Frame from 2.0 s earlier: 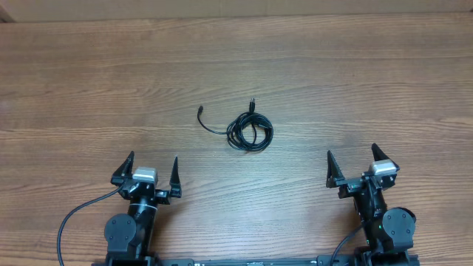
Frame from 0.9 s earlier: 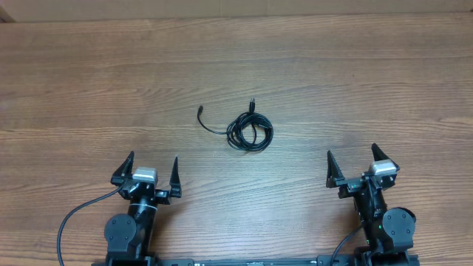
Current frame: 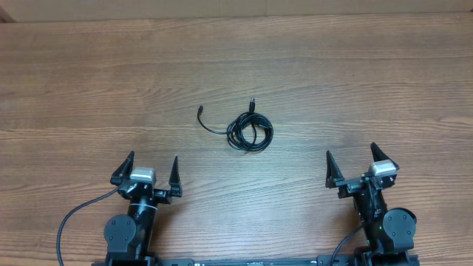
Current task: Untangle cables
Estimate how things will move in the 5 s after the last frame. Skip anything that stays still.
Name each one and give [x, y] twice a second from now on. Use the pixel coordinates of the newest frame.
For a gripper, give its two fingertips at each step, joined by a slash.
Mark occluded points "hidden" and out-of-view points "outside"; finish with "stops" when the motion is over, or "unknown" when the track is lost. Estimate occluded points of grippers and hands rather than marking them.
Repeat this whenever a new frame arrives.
thin black cable: [244, 129] [244, 129] [244, 129] [244, 129] [244, 129] [244, 129] [248, 130] [258, 123] [267, 113] [273, 104] [271, 102]
black cable with silver plugs: [251, 131] [251, 131] [251, 131] [251, 131] [251, 131] [251, 131] [254, 132] [263, 115] [268, 98] [267, 84] [246, 94]
black USB cable: [251, 130] [251, 130] [251, 130] [251, 130] [251, 130] [251, 130] [255, 132] [257, 127] [259, 120] [258, 114] [254, 115]
robot's left gripper: [135, 153]/[175, 158] [135, 159]/[174, 161] [133, 153]/[173, 152] [132, 151]/[172, 149] [168, 95]/[203, 99] [226, 106]/[255, 116] [239, 128]/[245, 129] [263, 97]/[263, 97] [295, 39]/[295, 39] [247, 4]/[247, 5] [191, 25]/[192, 25]
robot's right gripper: [330, 152]/[370, 144] [331, 152]/[369, 149] [330, 140]/[368, 139] [322, 134]/[359, 134] [314, 121]/[349, 117] [313, 123]/[347, 119] [313, 123]/[347, 119] [307, 125]/[339, 122] [295, 121]/[317, 119] [300, 118]/[302, 118] [305, 124]/[312, 127]

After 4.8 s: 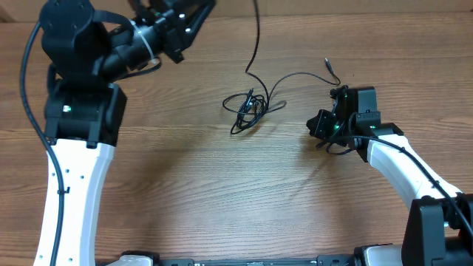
thin black cable: [270, 100] [273, 106] stops
black cable with silver plugs: [253, 83] [237, 111] [229, 121] [228, 120] [229, 118] stops
black USB cable: [250, 111] [260, 122] [265, 126] [265, 127] [265, 125] [265, 119] [265, 127] [266, 134] stops
robot's left gripper: [210, 0]/[210, 0] [174, 46]/[199, 43] [249, 98]/[266, 100] [264, 132]/[275, 132] [269, 132]/[269, 132] [274, 79]/[275, 79] [243, 82]/[270, 84] [241, 124]/[255, 125] [239, 130]/[249, 131] [236, 144]/[236, 144] [234, 130]/[247, 130]
robot's right gripper: [309, 124]/[309, 124] [298, 125]/[313, 132] [297, 127]/[313, 135] [297, 130]/[314, 139] [297, 130]/[315, 140] [300, 130]/[318, 139] [300, 132]/[320, 142] stops

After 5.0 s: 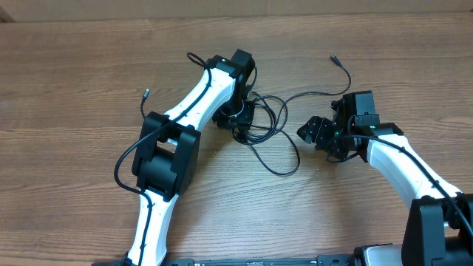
thin black cable: [275, 108] [275, 108] [276, 112] [266, 108] [257, 104] [256, 99] [261, 93] [266, 87] [272, 78] [279, 77] [273, 92]
black cable with silver plugs: [231, 116] [231, 115] [231, 116] [243, 98] [255, 80] [262, 69] [265, 62] [268, 56] [270, 47] [272, 43] [256, 54]
black USB cable: [266, 134] [266, 134] [265, 138] [257, 128] [249, 118] [245, 111] [243, 104] [242, 97] [244, 87] [251, 86] [245, 100]
robot's left gripper: [234, 130]/[247, 130] [237, 123]/[246, 124] [241, 124]/[241, 124] [267, 72]/[267, 72] [269, 53]/[269, 53] [258, 38]/[258, 38] [268, 30]/[268, 30] [258, 23]/[258, 23] [262, 11]/[262, 11] outside outside
robot's right gripper: [300, 133]/[320, 144] [300, 133]/[320, 144] [299, 133]/[320, 144] [295, 119]/[316, 127] [289, 89]/[292, 90] [269, 100]/[274, 97] [277, 82]/[287, 81] [281, 72]/[292, 76] [279, 63]/[297, 64] [301, 51]/[315, 53] [335, 93]/[335, 93]

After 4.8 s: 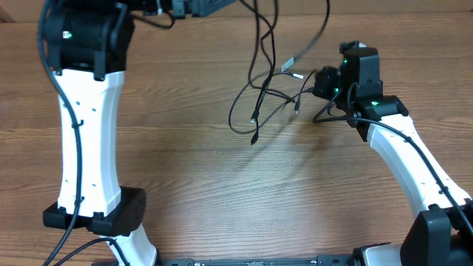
thin black cable: [282, 87] [259, 100] [241, 111] [245, 112] [245, 112] [245, 112] [246, 112] [247, 113] [249, 115] [259, 111] [262, 112]
black cable with silver plugs: [275, 46] [228, 66] [195, 83] [217, 83] [225, 83] [225, 83] [225, 83] [225, 83] [224, 85] [221, 91] [220, 90]
black USB cable: [256, 96] [228, 106] [207, 114] [213, 110] [220, 105] [220, 105] [220, 105] [220, 105] [222, 104] [226, 99] [229, 96]
robot's left gripper: outside [192, 11]/[192, 11] [190, 50]/[212, 53] [143, 80]/[169, 81] [128, 126]/[162, 124] [164, 112]/[194, 118] [180, 119]/[206, 125] [181, 130]/[206, 136] [182, 140]/[207, 144] [188, 146]/[216, 146] [201, 142]/[222, 141]
robot's right gripper: [319, 76]/[323, 78] [326, 89]/[337, 93] [301, 97]/[319, 104] [272, 115]/[293, 125] [245, 123]/[268, 132] [235, 121]/[253, 132] [233, 128]/[244, 137] [238, 128]/[246, 134] [241, 133]/[241, 133] [261, 103]/[261, 103] [263, 90]/[263, 90]

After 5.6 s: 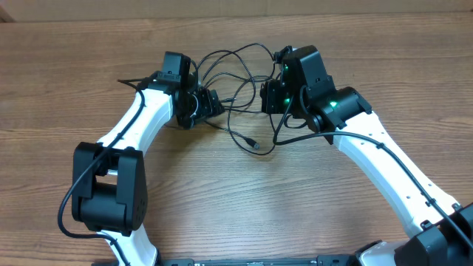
thin black cable: [262, 117] [262, 117] [262, 117] [275, 111] [328, 93] [401, 83] [445, 113] [449, 135] [420, 138] [402, 144] [400, 144]
black cable with silver plugs: [220, 87] [220, 85] [220, 85] [214, 90] [203, 101] [197, 111] [201, 116] [213, 119] [221, 120] [231, 106] [247, 82]
black USB cable: [232, 93] [232, 93] [232, 93] [233, 91] [236, 87] stops
robot's left gripper: [204, 118]/[223, 109] [204, 109]/[220, 97] [213, 103]/[221, 90] [193, 104]/[193, 104] [127, 92]/[127, 92] [123, 103]/[123, 103] [125, 109]/[125, 109] [160, 106]/[160, 106] [168, 106]/[168, 106] [198, 70]/[198, 70] [223, 19]/[223, 19]
robot's right gripper: [264, 94]/[264, 94] [264, 95]/[264, 95] [265, 96]/[265, 96] [279, 104]/[279, 104] [439, 40]/[439, 40] outside outside outside outside [380, 52]/[412, 68] [301, 85]/[331, 84]

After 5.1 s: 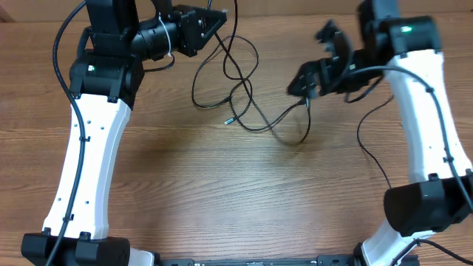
black cable with silver plugs: [250, 78] [245, 87] [255, 63] [259, 41] [273, 50] [318, 70] [362, 91] [406, 111] [414, 105] stops
robot's left gripper: [225, 17]/[225, 17] [244, 27]/[244, 27] [250, 1]/[250, 1] outside [218, 5]/outside [172, 56]/[194, 48] [159, 70]/[182, 62] [140, 88]/[166, 80] [132, 101]/[161, 91] [121, 104]/[150, 92] [122, 107]/[151, 94]
robot's right gripper: [288, 93]/[316, 88] [246, 86]/[268, 68] [234, 48]/[259, 26] [249, 20]/[249, 20] [264, 29]/[264, 29] [390, 13]/[390, 13] [410, 46]/[450, 58] [330, 53]/[362, 56] [249, 92]/[277, 80] [237, 104]/[269, 93] [244, 131]/[272, 119]

